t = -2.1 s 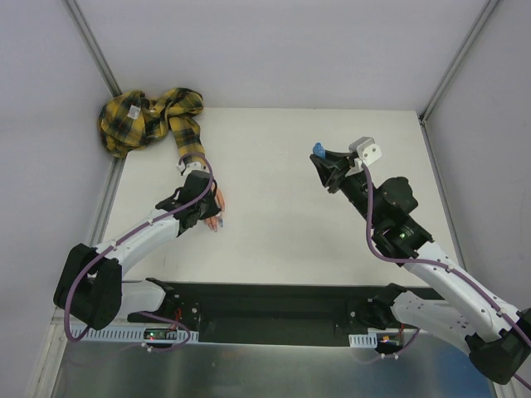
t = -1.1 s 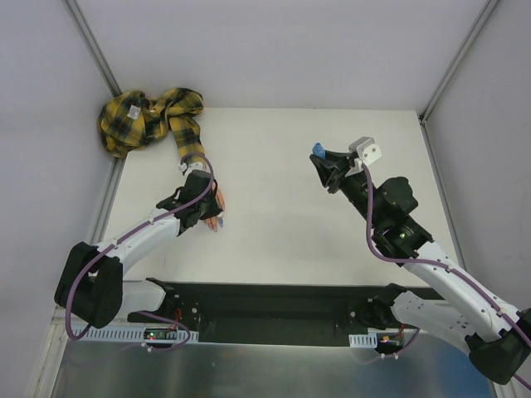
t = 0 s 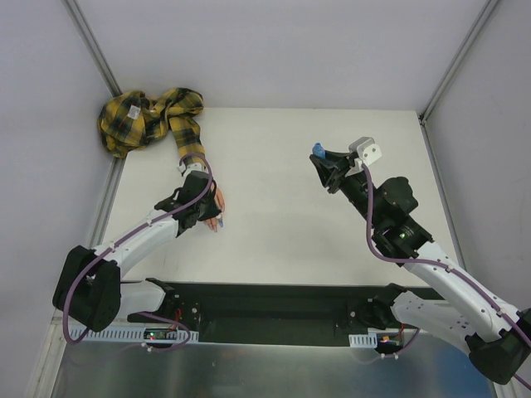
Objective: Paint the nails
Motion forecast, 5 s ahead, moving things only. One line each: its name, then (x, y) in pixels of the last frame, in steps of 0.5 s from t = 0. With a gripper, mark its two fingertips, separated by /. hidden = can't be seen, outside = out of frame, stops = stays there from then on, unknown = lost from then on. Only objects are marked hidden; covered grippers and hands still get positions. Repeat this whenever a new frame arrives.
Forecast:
blue nail polish bottle: (319, 151) (319, 151) (322, 167) (320, 198) (304, 208) (302, 209) (301, 208) stops
white brush cap: (218, 215) (218, 216) (229, 200) (255, 179) (277, 182) (283, 183) (286, 184) (286, 184) (287, 185) stops
robot's left gripper: (215, 209)/(217, 209) (212, 212)/(214, 212) (225, 179)/(227, 178) (250, 172)/(251, 172) (277, 172)/(278, 173) (282, 173)/(283, 173) (285, 175)/(286, 176) (287, 176)/(288, 177) stops
robot's right gripper: (313, 154)/(319, 151) (313, 154)/(319, 151) (311, 163)/(316, 159) (314, 210)/(318, 205) (300, 215)/(302, 209) (298, 215)/(300, 209) stops

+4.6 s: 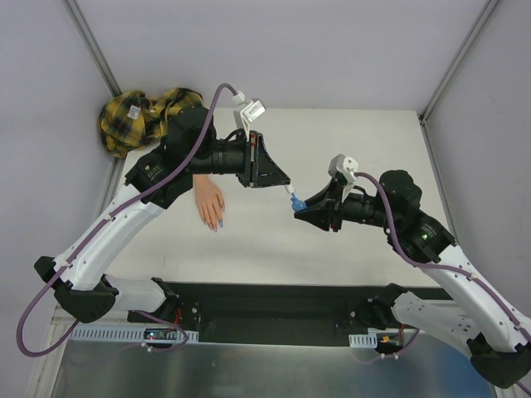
blue nail polish bottle: (300, 206) (300, 205) (299, 204) (297, 200) (290, 192) (282, 197) (274, 210) (278, 207) (284, 202) stops
white brush cap: (289, 187) (289, 189) (290, 190) (290, 189) (286, 183) (280, 186) (287, 196) (295, 196) (299, 192) stops
robot's left gripper: (289, 179)/(291, 180) (289, 179)/(290, 179) (290, 182)/(292, 183) (292, 184)/(293, 185) (286, 175)/(288, 176) (281, 173)/(282, 174) (295, 200)/(294, 203) (290, 191)/(291, 196) (280, 190)/(285, 203) (278, 199)/(279, 202) (281, 206)/(282, 208)
robot's right gripper: (295, 212)/(297, 206) (296, 212)/(298, 206) (296, 211)/(298, 205) (294, 206)/(296, 201) (286, 196)/(290, 191) (280, 190)/(284, 185) (263, 220)/(262, 214) (269, 217)/(270, 210) (280, 209)/(282, 202) stops

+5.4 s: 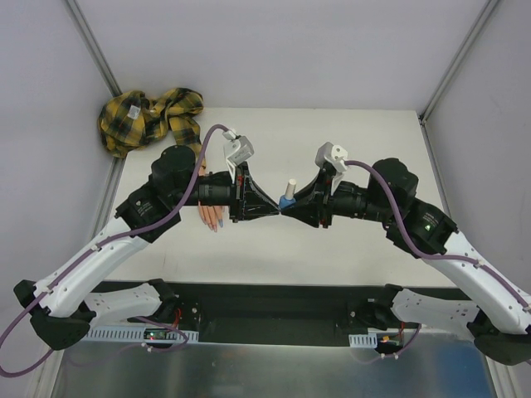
blue nail polish bottle: (287, 202) (285, 199) (282, 197) (284, 191) (287, 190) (287, 208) (289, 211) (291, 185) (291, 185) (287, 205) (285, 209)
white brush cap: (290, 188) (284, 184) (277, 184) (278, 181) (280, 178) (278, 193) (278, 197) (284, 174) (283, 173) (275, 192) (272, 197)
robot's left gripper: (280, 209)/(281, 212) (283, 215)/(283, 217) (254, 182)/(266, 200) (265, 159)/(284, 170) (276, 168)/(285, 174) (283, 203)/(283, 206) (274, 187)/(277, 213) (267, 147)/(284, 157) (285, 157)/(287, 159) (277, 200)/(276, 204) (263, 170)/(269, 196)
robot's right gripper: (282, 208)/(284, 202) (277, 202)/(279, 195) (284, 200)/(286, 194) (282, 194)/(286, 188) (284, 189)/(288, 183) (284, 221)/(286, 214) (287, 221)/(288, 214) (283, 186)/(288, 180) (285, 181)/(291, 175) (279, 224)/(280, 217) (286, 210)/(288, 203)

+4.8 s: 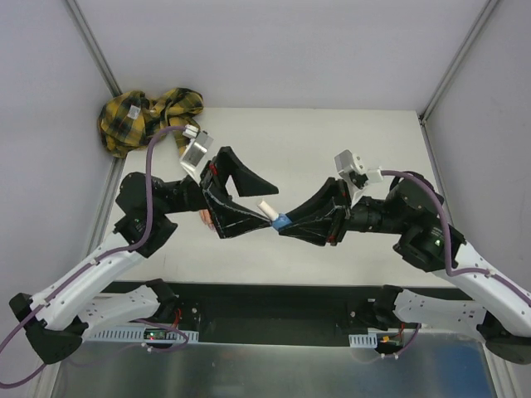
blue nail polish bottle: (282, 222) (289, 188) (292, 176) (290, 200) (286, 218) (288, 199) (292, 180) (296, 178) (297, 196) (296, 197) (295, 175)
white brush cap: (268, 210) (280, 177) (284, 165) (279, 190) (273, 208) (276, 188) (282, 168) (287, 166) (288, 183) (285, 182) (285, 162)
robot's left gripper: (277, 188)/(271, 218) (259, 141)/(278, 152) (284, 151)/(288, 153) (288, 180)/(288, 182) (282, 194)/(275, 208) (261, 158)/(272, 172) (278, 155)/(287, 158) (294, 157)/(296, 158) (300, 176)/(299, 179) (293, 175)/(290, 193) (274, 142)/(286, 147)
robot's right gripper: (279, 226)/(279, 219) (286, 181)/(291, 175) (290, 177)/(295, 171) (289, 207)/(292, 200) (280, 227)/(281, 220) (290, 201)/(293, 194) (289, 181)/(294, 175) (294, 181)/(300, 176) (299, 203)/(302, 197) (294, 202)/(297, 197) (291, 177)/(296, 172)

